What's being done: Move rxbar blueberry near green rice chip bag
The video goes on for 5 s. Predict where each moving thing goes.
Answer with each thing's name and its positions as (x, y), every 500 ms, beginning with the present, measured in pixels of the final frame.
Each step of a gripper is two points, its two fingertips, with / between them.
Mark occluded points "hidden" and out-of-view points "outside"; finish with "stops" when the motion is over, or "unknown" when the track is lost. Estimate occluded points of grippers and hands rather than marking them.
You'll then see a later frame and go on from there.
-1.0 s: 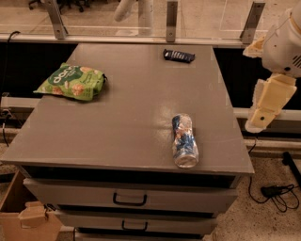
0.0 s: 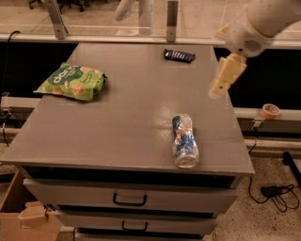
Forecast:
robot gripper: (214, 96)/(217, 35) (202, 87)/(211, 30) (191, 78)/(205, 24) (181, 73)/(203, 30) (173, 67)/(197, 35) (168, 63)/(193, 38) (167, 60)/(191, 40) (168, 58)/(188, 43) (172, 57)/(182, 49) (172, 58)/(177, 52) (172, 59)/(175, 54)

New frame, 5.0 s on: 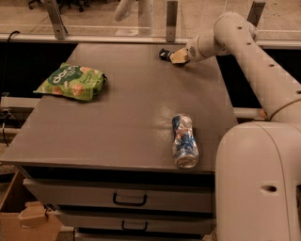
dark blue rxbar blueberry: (174, 56) (174, 45) (174, 31) (170, 39) (166, 47) (159, 60) (149, 71) (136, 79) (121, 83) (116, 87) (115, 92)
robot gripper: (172, 59)/(175, 54) (173, 47)/(177, 42) (174, 32)/(178, 28) (171, 40)/(175, 35) (167, 48)/(171, 43) (160, 62)/(164, 56) (151, 73)/(154, 66) (139, 81)/(142, 73) (125, 84)/(127, 77) (117, 88)/(120, 78) (115, 90)/(118, 78)

